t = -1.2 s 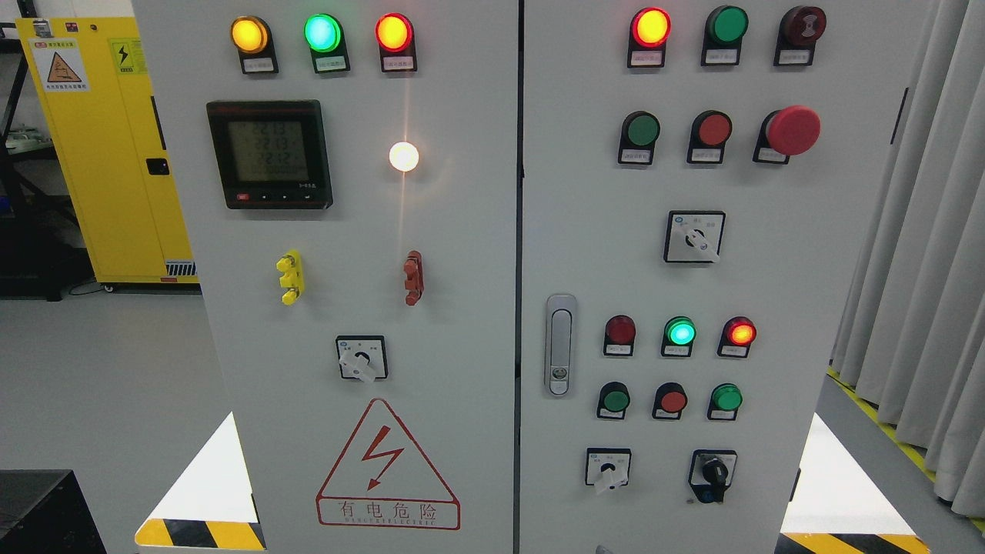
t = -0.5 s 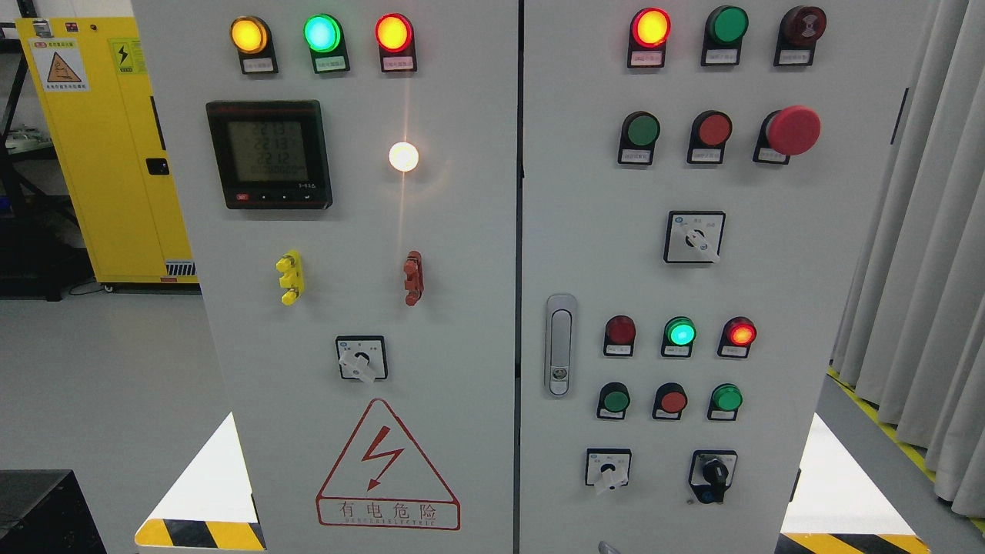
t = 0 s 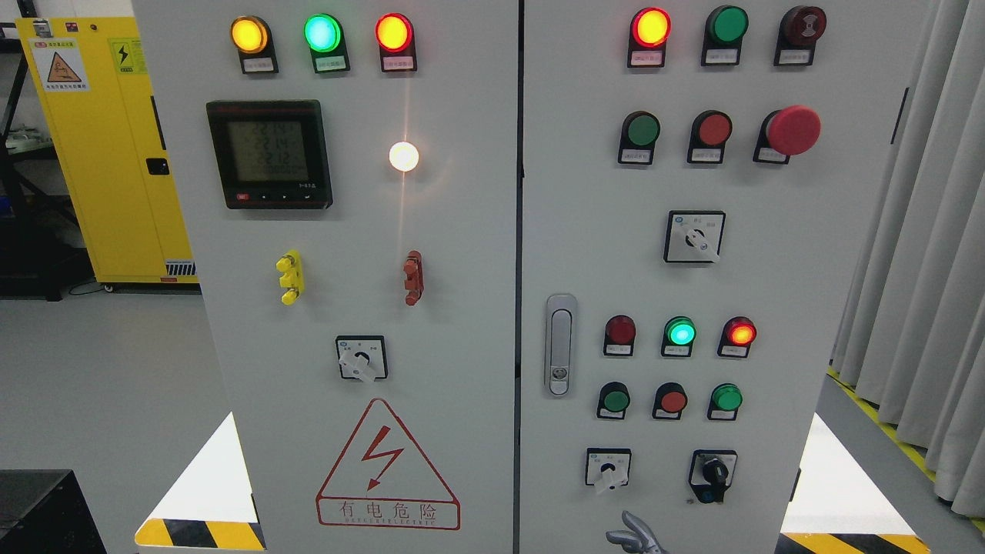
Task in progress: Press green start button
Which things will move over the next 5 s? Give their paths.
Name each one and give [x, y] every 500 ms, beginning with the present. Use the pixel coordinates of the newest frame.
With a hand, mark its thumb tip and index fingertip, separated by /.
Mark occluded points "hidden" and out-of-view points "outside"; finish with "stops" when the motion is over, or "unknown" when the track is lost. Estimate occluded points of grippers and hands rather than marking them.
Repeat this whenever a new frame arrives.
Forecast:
robot hand: [619, 552]/[625, 516] [625, 537]/[631, 484] [631, 520]/[637, 452] [637, 503]/[643, 420] [631, 494]/[631, 414] [628, 485]/[625, 408] [623, 482]/[619, 406] [624, 475]/[620, 406] stops

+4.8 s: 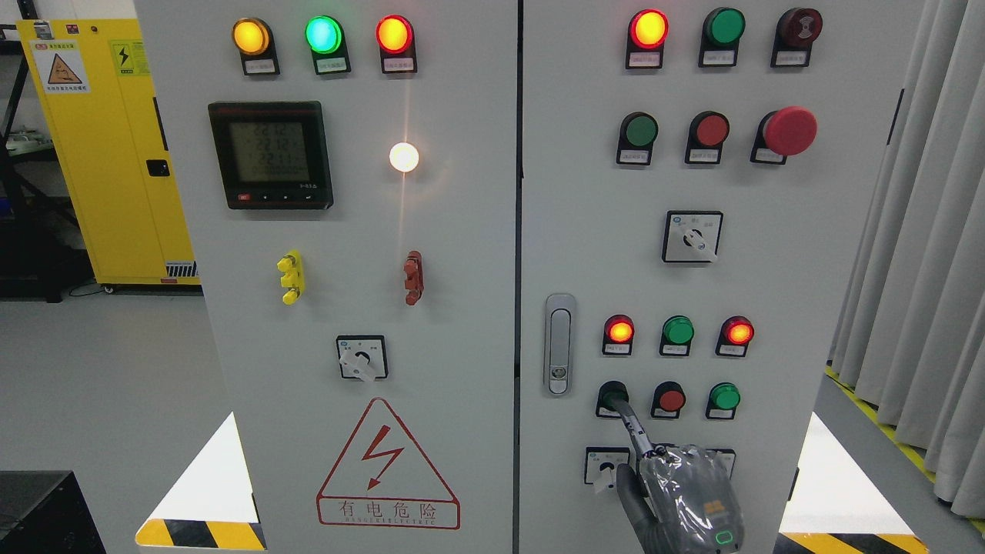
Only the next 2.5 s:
robot hand: [622, 468]/[614, 402] [620, 475]/[613, 406] [625, 475]/[616, 406] [624, 483]/[619, 410] [613, 522]/[622, 442] [619, 527]/[646, 443]

